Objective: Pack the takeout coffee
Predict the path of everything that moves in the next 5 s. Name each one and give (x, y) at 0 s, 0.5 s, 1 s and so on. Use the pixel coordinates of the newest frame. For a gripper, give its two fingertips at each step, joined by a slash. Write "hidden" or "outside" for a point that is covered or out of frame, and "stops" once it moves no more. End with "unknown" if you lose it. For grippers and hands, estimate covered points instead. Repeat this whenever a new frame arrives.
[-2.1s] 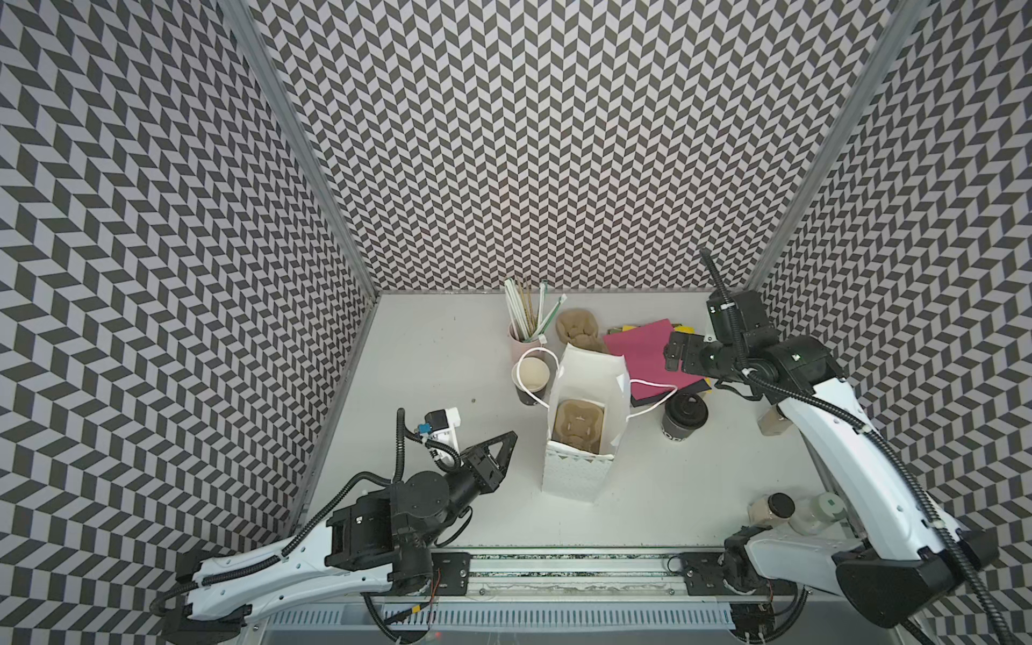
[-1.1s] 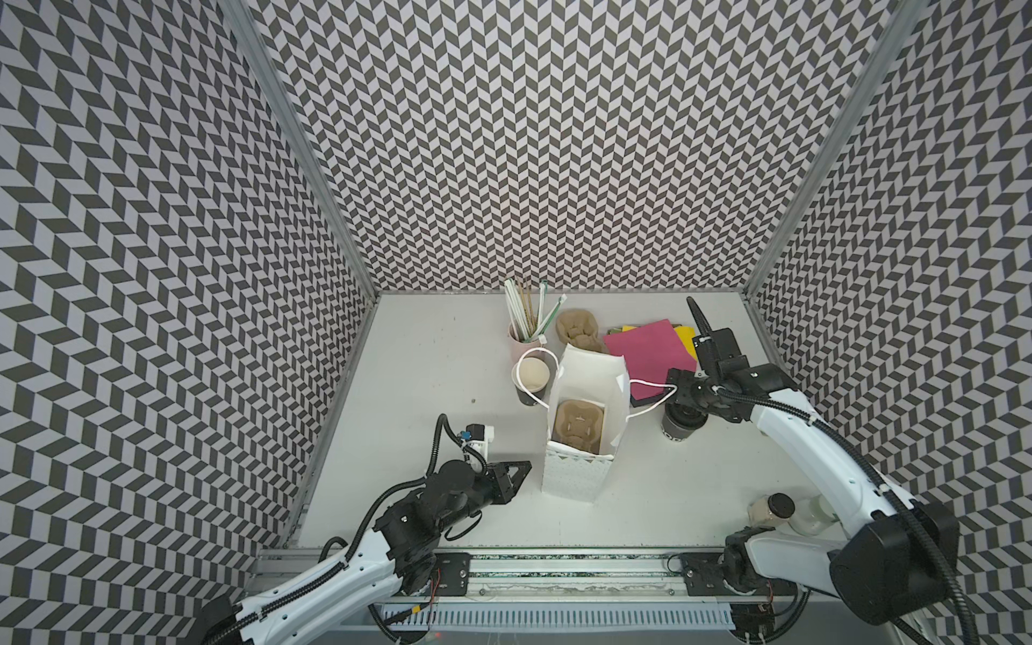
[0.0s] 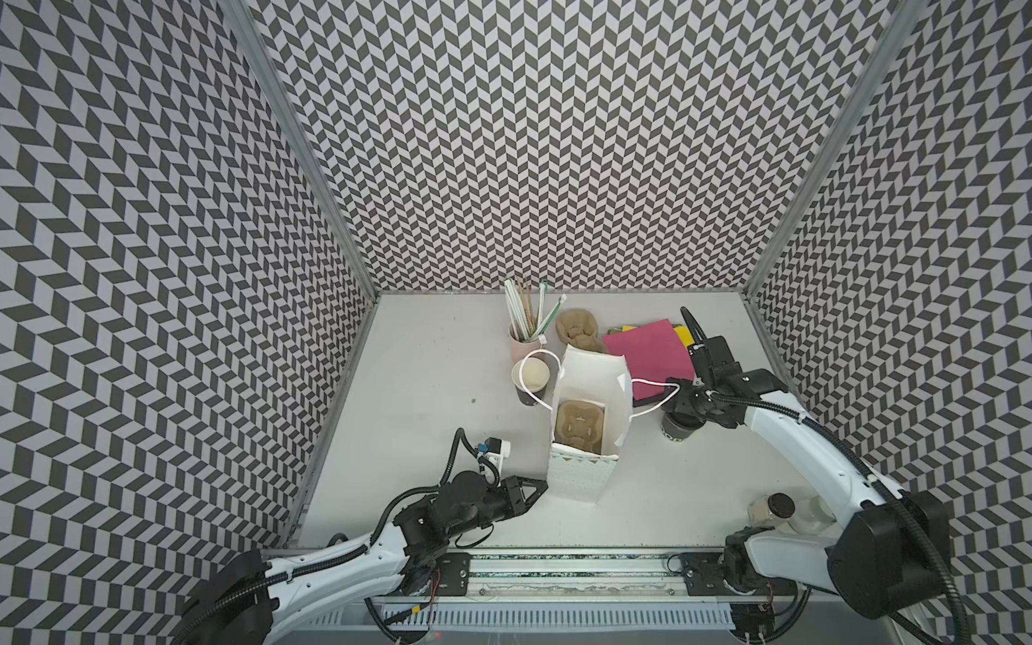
white paper bag: (587, 422) (587, 422) (589, 422) (589, 422) (589, 422) (592, 423) (600, 425) (612, 426) stops
black lidded coffee cup: (684, 416) (684, 416) (684, 416) (684, 416) (683, 415) (682, 411) (684, 401) (692, 379) (704, 358) (706, 343) (701, 333)
brown pulp cup carrier: (579, 426) (579, 426) (582, 426) (582, 426) (582, 426) (584, 427) (588, 429) (596, 430) (603, 432) stops
left gripper: (547, 482)/(547, 487) (555, 485)/(555, 490) (568, 481)/(568, 485) (543, 470)/(544, 475) (537, 468)/(539, 473) (546, 473)/(547, 477) (559, 481)/(559, 486) (578, 480)/(578, 484) (585, 460)/(586, 465) (557, 426)/(560, 431) (511, 387)/(515, 390)
right gripper: (671, 389)/(674, 421) (672, 392)/(676, 424) (672, 393)/(676, 426) (674, 397)/(677, 427) (674, 397)/(677, 427) (675, 392)/(678, 421) (678, 379)/(680, 411) (693, 358)/(692, 390) (710, 337)/(707, 373) (721, 328)/(718, 359) (728, 328)/(724, 346)

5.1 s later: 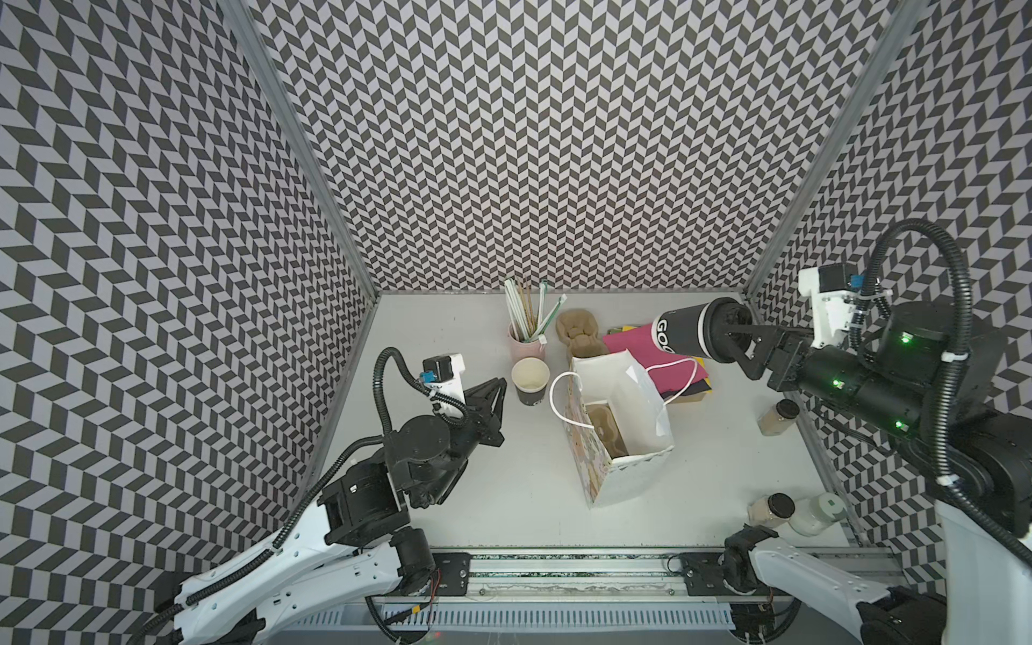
black lidded coffee cup: (700, 331) (665, 352) (632, 376) (628, 397) (625, 416) (621, 424) (621, 429) (621, 433) stops
left gripper: (501, 379)/(506, 382) (476, 380)/(481, 383) (472, 382)/(477, 385) (472, 383)/(476, 386) (471, 384)/(476, 387) (474, 387)/(479, 389) stops
right gripper: (729, 327)/(726, 343) (688, 342)/(688, 363) (642, 360)/(643, 387) (633, 379)/(638, 408) (624, 397)/(632, 428) (614, 406)/(626, 439) (612, 413)/(626, 444) (611, 419)/(626, 448) stops

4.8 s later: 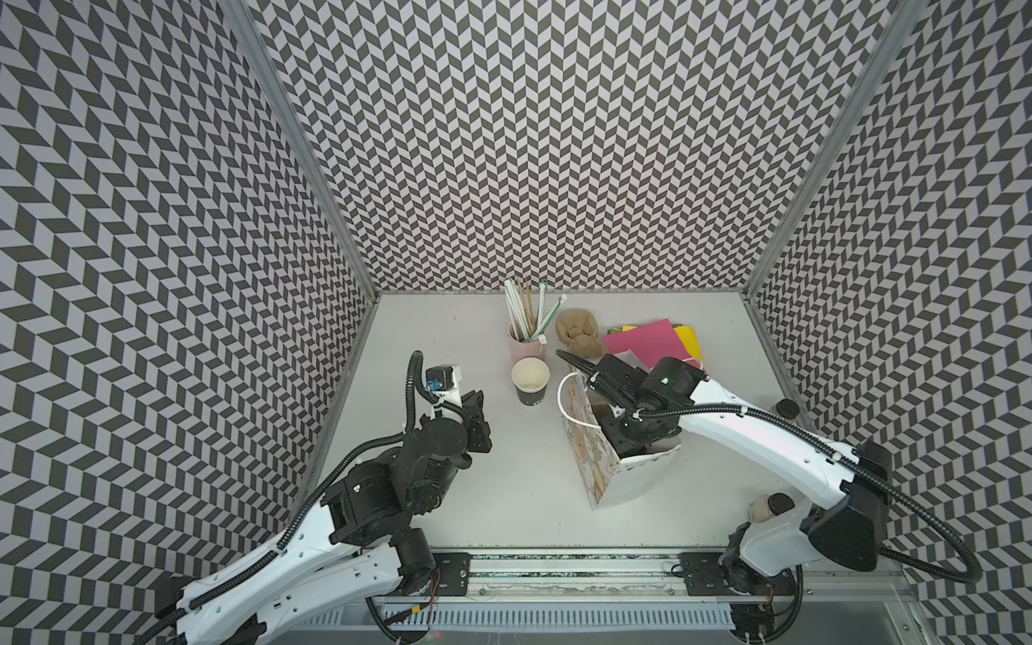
left gripper: (479, 390)/(484, 392) (479, 390)/(484, 392) (479, 390)/(484, 393) (480, 392)/(485, 393) (482, 392)/(487, 393) (483, 392)/(487, 394) (485, 392)/(490, 395) (489, 392)/(493, 395) (516, 364)/(522, 366) (524, 344)/(533, 346) (524, 332)/(534, 336)
right gripper: (613, 424)/(627, 453) (614, 429)/(629, 458) (613, 432)/(627, 460) (611, 432)/(627, 461) (608, 432)/(630, 460) (597, 425)/(621, 453) (585, 411)/(601, 443) (589, 363)/(601, 397) (611, 314)/(626, 350) (632, 305)/(647, 342) (641, 306)/(658, 343)

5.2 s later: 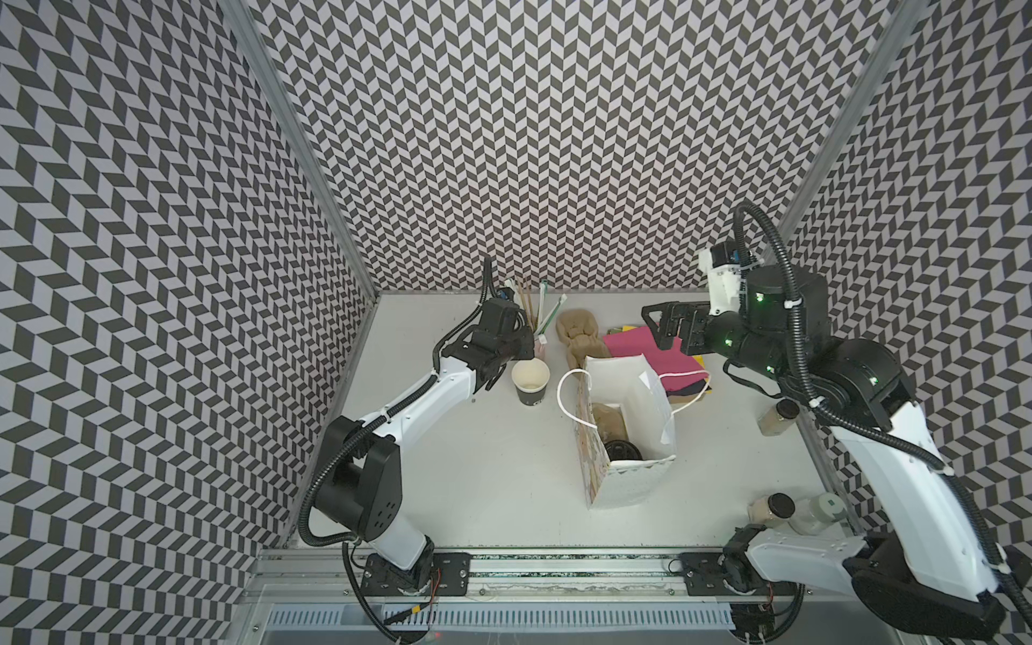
green wrapped straw: hidden hidden hidden hidden hidden (567, 327) (584, 364) hidden hidden hidden hidden
left gripper: (522, 331)/(532, 334) (524, 327)/(529, 329) (523, 314)/(528, 315) (510, 294)/(515, 296) (515, 289)/(519, 293) (552, 326)/(553, 332) (585, 381)/(587, 387) (608, 420)/(611, 425) (615, 409)/(623, 418) (597, 370)/(623, 372) (529, 369)/(569, 382)
right gripper: (642, 310)/(660, 347) (640, 316)/(660, 353) (640, 316)/(660, 353) (646, 313)/(662, 351) (661, 306)/(671, 343) (682, 297)/(685, 329) (687, 300)/(688, 328) (679, 313)/(682, 337) (673, 322)/(675, 345) (661, 336)/(660, 354) (651, 343)/(653, 363)

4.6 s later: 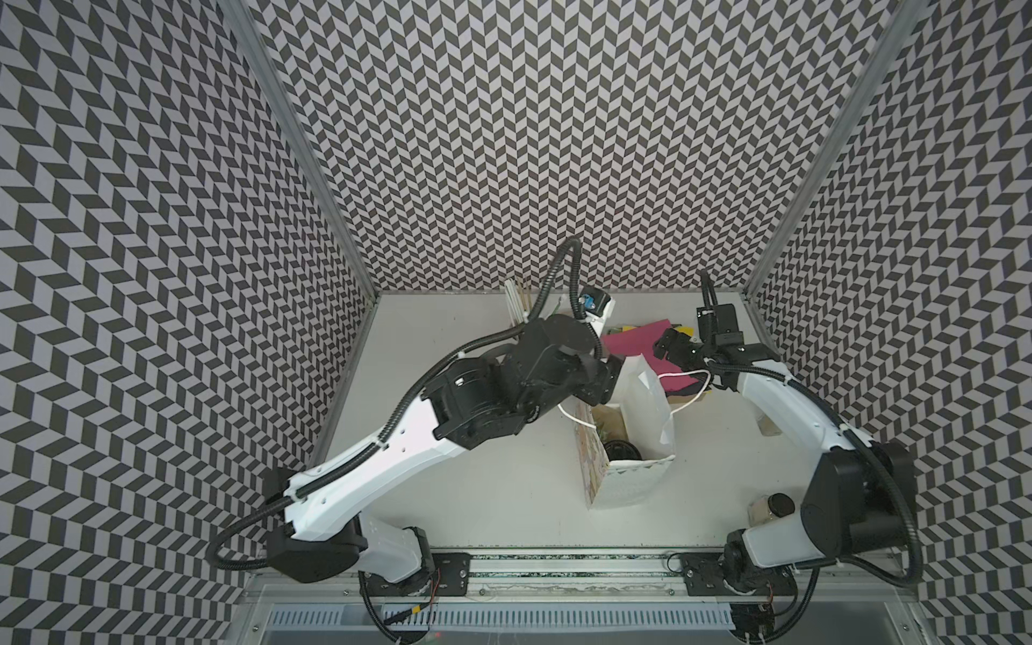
left gripper: (592, 361)/(622, 361) (513, 371)/(556, 387) (469, 376)/(515, 386) (459, 377)/(505, 384) stops
right gripper: (658, 339)/(656, 356) (649, 344)/(652, 365) (647, 349)/(654, 371) (647, 350)/(655, 372) (647, 349)/(654, 372) (647, 347)/(651, 369) (648, 350)/(655, 372) (662, 355)/(663, 375) (672, 358)/(669, 377) stops

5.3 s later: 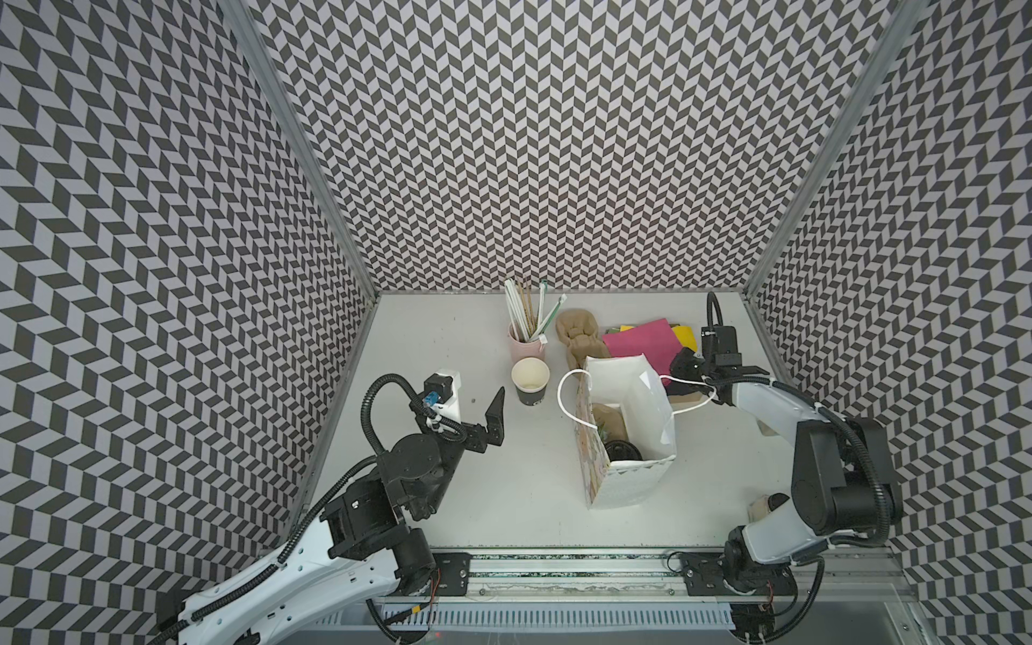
pink napkin: (650, 356) (653, 352) (687, 340) (719, 316) (718, 326) (711, 341) (678, 374) (653, 387) (638, 395) (622, 403) (622, 405)
right gripper: (672, 366)/(672, 372) (676, 356)/(676, 361) (698, 334)/(698, 339) (726, 303)/(726, 308) (737, 324)/(736, 329) (738, 345)/(737, 350) (699, 368)/(698, 373) (666, 378)/(666, 383) (644, 392)/(645, 397) (622, 405)/(624, 412) (619, 397)/(621, 410)

